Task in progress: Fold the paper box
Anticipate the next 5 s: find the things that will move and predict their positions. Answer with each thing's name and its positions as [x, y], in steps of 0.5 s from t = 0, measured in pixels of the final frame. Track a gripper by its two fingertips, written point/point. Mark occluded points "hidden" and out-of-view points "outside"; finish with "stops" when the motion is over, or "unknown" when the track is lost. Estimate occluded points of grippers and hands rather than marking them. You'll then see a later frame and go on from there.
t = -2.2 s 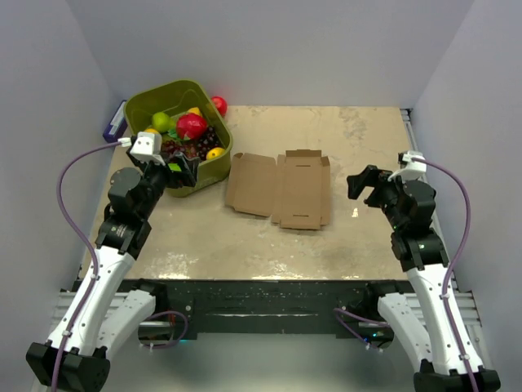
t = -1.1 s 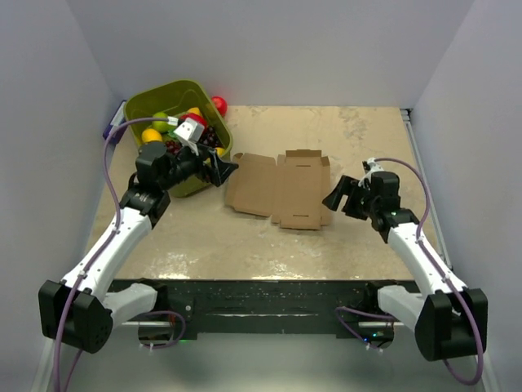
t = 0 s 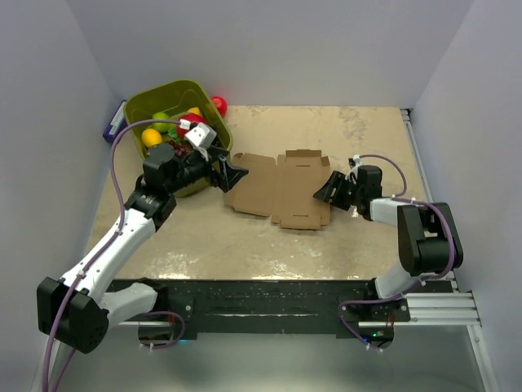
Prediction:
brown cardboard box: [280, 189] [287, 180] [297, 169] [284, 182] [271, 196] [259, 208] [257, 214] [260, 214] [264, 211] stops
robot's left gripper: [229, 153]/[247, 170] [232, 157]/[250, 174] [235, 159]/[252, 177] [231, 153]/[247, 178] [216, 143]/[234, 166] [224, 148]/[241, 170] [232, 154]/[245, 170] [241, 163]/[241, 163] [234, 163]/[234, 163] stops
robot's right gripper: [314, 195]/[326, 200] [320, 197]/[320, 198] [336, 175]/[336, 175] [330, 172]/[330, 172] [305, 186]/[305, 186] [298, 194]/[298, 194] [294, 199]/[294, 199] [295, 199]/[295, 199] [295, 189]/[317, 180] [320, 190]/[345, 188] [316, 200]/[334, 199]

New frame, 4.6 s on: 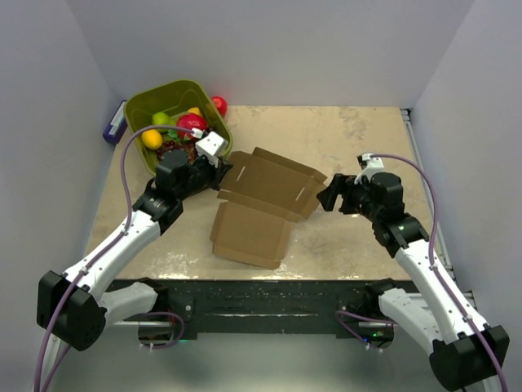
brown cardboard box: [264, 207] [267, 208] [271, 208] [274, 207] [274, 210] [275, 213] [277, 218] [278, 221] [279, 222] [281, 219] [284, 213]
robot's left gripper: [232, 164]/[232, 164] [233, 165]/[233, 165] [237, 167]/[237, 167] [241, 168]/[241, 168] [245, 171]/[245, 171] [242, 170]/[242, 170] [249, 177]/[249, 177] [251, 178]/[251, 178] [252, 179]/[252, 179] [252, 179]/[252, 179] [256, 184]/[256, 184]
robot's right gripper: [319, 194]/[341, 194] [316, 199]/[332, 199] [322, 197]/[325, 196] [322, 195]/[322, 195] [318, 197]/[318, 197] [319, 182]/[340, 184] [298, 181]/[312, 187] [273, 183]/[287, 186] [269, 174]/[278, 175] [283, 172]/[289, 173] [287, 171]/[293, 172]

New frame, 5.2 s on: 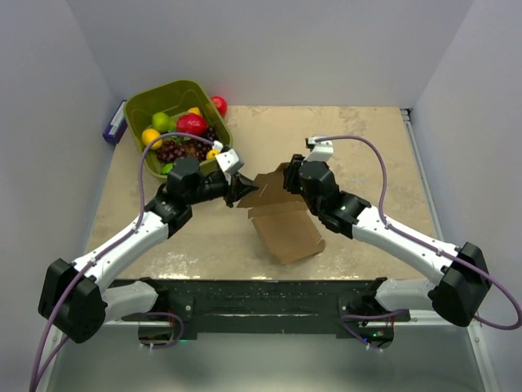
brown cardboard box: [285, 210] [286, 197] [286, 194] [287, 194] [288, 194] [288, 196] [288, 197] [286, 197] [280, 206] [272, 222] [271, 223]
robot's left gripper: [258, 186]/[258, 186] [257, 182]/[257, 182] [255, 179]/[255, 179] [257, 181]/[257, 181] [258, 182]/[258, 182] [259, 183]/[259, 183] [260, 184]/[260, 184] [256, 181]/[256, 181] [248, 182]/[248, 182] [243, 188]/[243, 188] [243, 187]/[243, 187]
robot's right gripper: [286, 170]/[294, 170] [284, 168]/[297, 168] [262, 209]/[279, 205] [253, 216]/[268, 211] [256, 210]/[264, 208] [268, 203]/[272, 202] [265, 204]/[269, 203] [265, 205]/[279, 203] [288, 190]/[314, 183] [282, 194]/[303, 172] [286, 189]/[294, 179]

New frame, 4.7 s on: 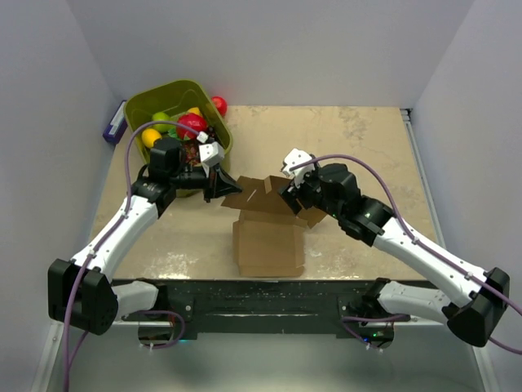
brown cardboard box: [272, 224] [270, 222] [267, 231] [265, 238] [266, 237] [263, 235] [261, 233] [260, 231] [262, 233] [264, 238] [266, 242]
robot's left gripper: [242, 188]/[242, 188] [243, 184]/[243, 184] [253, 187]/[253, 187] [257, 185]/[257, 185] [261, 184]/[261, 184] [261, 192]/[261, 192] [238, 180]/[257, 186] [242, 228]/[248, 230] [256, 244]/[256, 244] [264, 248]/[264, 248] [259, 239]/[263, 241]
robot's right gripper: [282, 192]/[298, 174] [289, 186]/[291, 184] [292, 195]/[292, 195] [296, 193]/[296, 193] [294, 192]/[294, 192] [288, 205]/[288, 205] [287, 198]/[287, 198] [287, 197]/[287, 197] [284, 198]/[284, 198] [278, 210]/[278, 210] [284, 212]/[284, 212]

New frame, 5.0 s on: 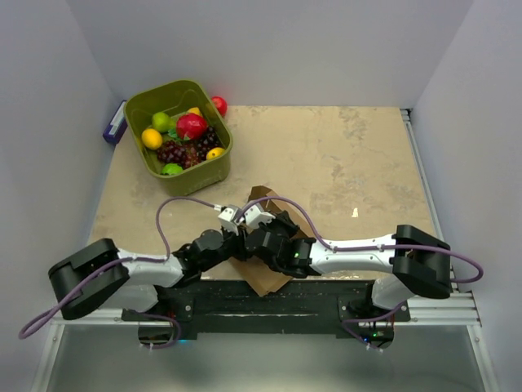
robot's left gripper: [259, 239]/[263, 241] [229, 198]/[235, 199] [237, 188]/[242, 189] [248, 189]/[252, 191] [254, 199]/[257, 201] [258, 203]/[261, 206] [260, 202]/[264, 206] [262, 198]/[268, 207] [263, 199]/[268, 207] [261, 196]/[269, 206] [266, 198]/[271, 205]

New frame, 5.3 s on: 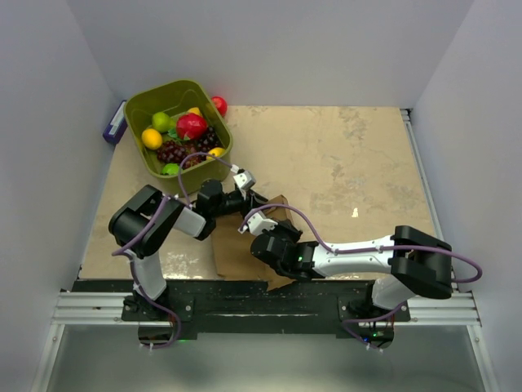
brown cardboard box: [256, 243] [257, 247] [267, 260] [262, 258] [258, 256] [258, 256] [258, 254] [259, 251] stops
robot's left gripper: [268, 201]/[270, 205] [264, 206]/[266, 209] [261, 221]/[262, 222] [243, 222]/[245, 222] [236, 219]/[237, 219] [236, 219]/[238, 220] [237, 219]/[238, 220] [235, 217]/[236, 218] [230, 214]/[232, 215] stops
robot's right gripper: [286, 219]/[286, 219] [285, 217]/[286, 217] [283, 220]/[295, 213] [250, 225]/[272, 223] [257, 230]/[270, 239] [277, 210]/[283, 223] [282, 212]/[285, 222] [280, 211]/[280, 211] [279, 210]/[279, 210] [278, 209]/[278, 209] [276, 205]/[276, 205]

